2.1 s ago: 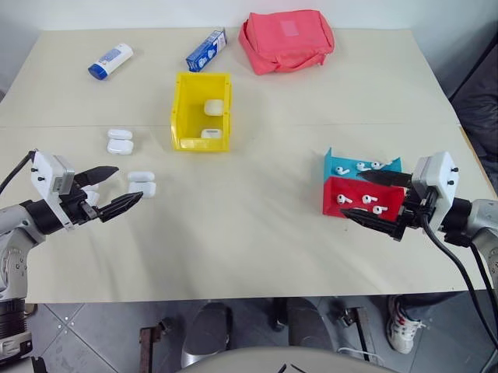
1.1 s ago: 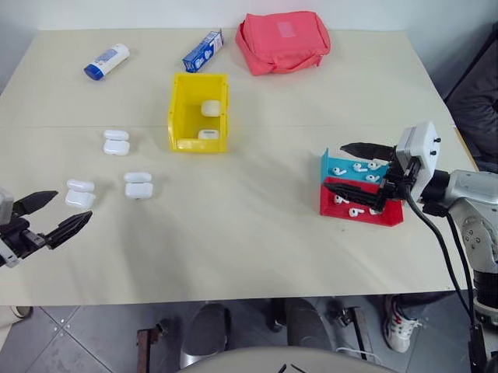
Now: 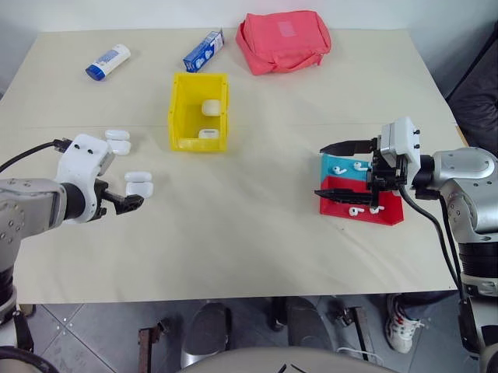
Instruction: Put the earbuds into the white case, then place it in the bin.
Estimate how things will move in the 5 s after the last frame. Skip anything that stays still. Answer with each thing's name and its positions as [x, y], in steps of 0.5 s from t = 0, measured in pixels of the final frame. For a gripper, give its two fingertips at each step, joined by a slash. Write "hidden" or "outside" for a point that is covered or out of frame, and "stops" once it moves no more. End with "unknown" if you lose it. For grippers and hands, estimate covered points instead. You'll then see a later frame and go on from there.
white earbud case: [139, 185] [139, 185] [139, 185] [140, 184] [142, 177] [145, 171] [194, 147] [291, 141] [298, 173] [296, 202] [298, 203]
left gripper: [108, 184]/[144, 200] [120, 170]/[152, 186] [123, 173]/[152, 190] [127, 179]/[157, 194] [131, 174]/[159, 189] [134, 169]/[160, 184] [187, 147]/[208, 167] [288, 128]/[297, 167] [296, 159]/[301, 199] [296, 188]/[298, 228] [299, 189]/[301, 228]
right gripper: [319, 151]/[314, 192] [317, 157]/[313, 198] [318, 159]/[313, 201] [322, 157]/[315, 198] [325, 155]/[316, 196] [327, 154]/[318, 194] [339, 155]/[325, 193] [355, 166]/[331, 201] [371, 188]/[350, 216] [382, 211]/[366, 232] [376, 207]/[365, 225]

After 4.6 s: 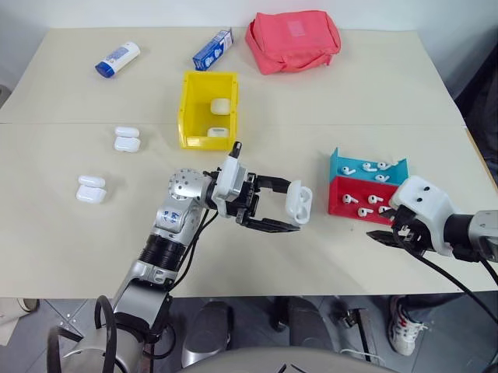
white earbud case: [298, 203] [299, 203] [298, 203] [297, 203] [295, 205] [294, 205] [292, 204] [294, 202] [296, 195] stops
white earbud: [365, 211] [365, 211] [365, 211] [365, 211] [365, 211] [364, 211] [352, 196] [329, 176] [307, 171] [301, 174] [301, 177]
left gripper: [298, 189]/[300, 228] [299, 189]/[301, 228] [299, 189]/[301, 228] [297, 189]/[300, 228] [295, 190]/[298, 229] [294, 190]/[297, 229] [292, 191]/[295, 229] [293, 189]/[296, 226] [296, 182]/[299, 219] [294, 178]/[297, 215] [294, 178]/[298, 215]
right gripper: [381, 212]/[366, 233] [375, 205]/[364, 223] [369, 202]/[361, 217] [365, 203]/[357, 219] [365, 204]/[358, 219] [364, 207]/[359, 218] [351, 192]/[347, 201] [327, 172]/[322, 182] [304, 167]/[298, 178] [300, 169]/[293, 181] [300, 170]/[294, 184]

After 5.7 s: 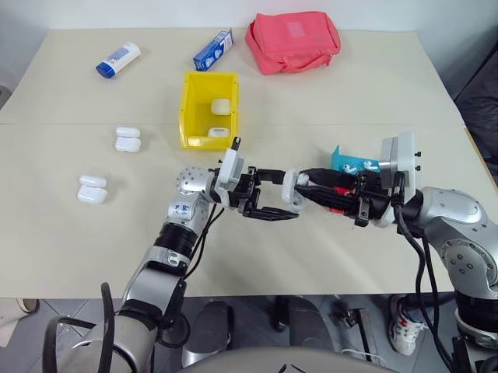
white earbud case: [294, 192] [293, 187] [290, 183] [286, 170] [284, 159] [283, 173] [281, 184] [277, 185] stops
white earbud: [301, 180] [298, 179] [295, 175] [291, 161] [289, 150] [289, 164] [286, 175] [283, 176] stops
left gripper: [295, 179]/[299, 215] [293, 174]/[297, 210] [290, 171]/[296, 206] [286, 159]/[293, 193] [283, 149]/[291, 182] [283, 161]/[289, 197] [280, 171]/[286, 209] [277, 172]/[283, 210] stops
right gripper: [300, 172]/[294, 187] [297, 169]/[291, 191] [322, 156]/[312, 176] [390, 193]/[374, 207] [446, 225]/[424, 235] [426, 182]/[397, 199] [399, 152]/[374, 170] [368, 145]/[353, 161] [351, 148]/[340, 163] [344, 153]/[335, 167] [341, 156]/[334, 168]

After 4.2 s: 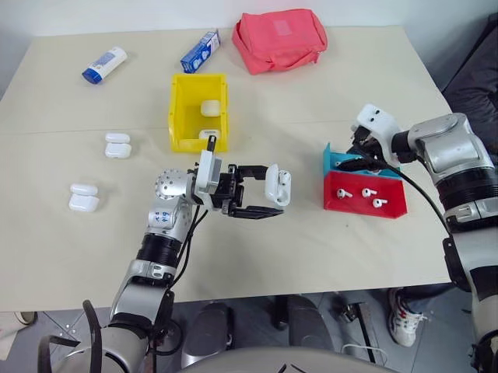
white earbud case: [278, 186] [277, 187] [277, 188] [285, 181] [295, 173] [304, 164] [307, 163] stops
white earbud: [283, 178] [283, 179] [282, 180] hidden hidden hidden hidden hidden [315, 157] stops
white earbud: [342, 166] [340, 166] [338, 166] [332, 158] [322, 151] [312, 145] [313, 152] [311, 161] [311, 166] stops
left gripper: [277, 173]/[284, 211] [277, 174]/[284, 212] [276, 175]/[283, 213] [284, 169]/[290, 206] [293, 162]/[299, 197] [302, 155]/[308, 189] [306, 154]/[312, 188] stops
right gripper: [346, 152]/[336, 166] [343, 154]/[335, 167] [340, 157]/[333, 169] [331, 153]/[326, 162] [322, 146]/[316, 155] [313, 138]/[306, 148] [313, 147]/[306, 156] [312, 156]/[304, 166] [312, 162]/[304, 171] stops

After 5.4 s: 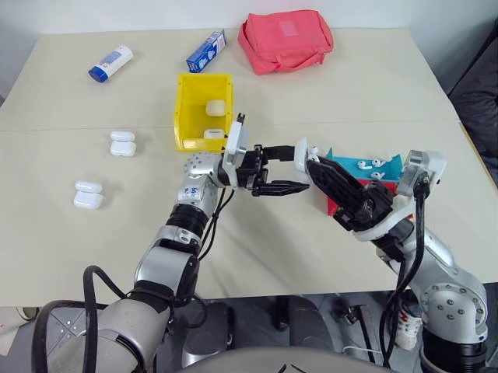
white earbud: [312, 160] [314, 166] [313, 168] [309, 166] [312, 145] [314, 142] [312, 144] [314, 147] [312, 149] [310, 157] [309, 159]
right gripper: [314, 155]/[307, 162] [316, 160]/[307, 169] [314, 162]/[307, 172] [309, 161]/[302, 172] [313, 139]/[306, 149] [315, 137]/[307, 145] [313, 139]/[305, 146] [315, 142]/[307, 149] [313, 145]/[304, 150] [312, 154]/[303, 159] [311, 155]/[303, 161]

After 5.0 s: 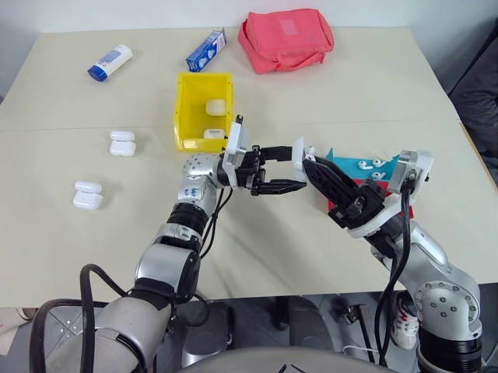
white earbud case: [304, 159] [297, 159] [296, 159] [296, 159] [303, 158] [299, 175] [304, 173] [301, 156] [282, 120] [235, 92] [209, 102]
white earbud: [310, 151] [302, 149] [302, 149] [302, 149] [310, 149] [307, 167] hidden hidden hidden hidden hidden
white earbud: [309, 159] [302, 157] [302, 159] [302, 165] [309, 166] [302, 182] hidden hidden hidden hidden hidden
left gripper: [302, 152]/[307, 184] [295, 152]/[301, 183] [294, 152]/[301, 182] [294, 152]/[301, 183] [302, 147]/[305, 183] [302, 163]/[296, 194] [305, 158]/[302, 190] [303, 145]/[298, 174] [280, 111]/[285, 138] [231, 85]/[251, 101] [209, 92]/[237, 101]
right gripper: [311, 155]/[303, 161] [305, 153]/[296, 158] [307, 155]/[297, 161] [307, 163]/[296, 171] [317, 188]/[307, 199] [337, 158]/[334, 162] [293, 155]/[290, 161] [343, 157]/[340, 162] [371, 159]/[353, 180] [385, 148]/[365, 176] [388, 142]/[367, 170]

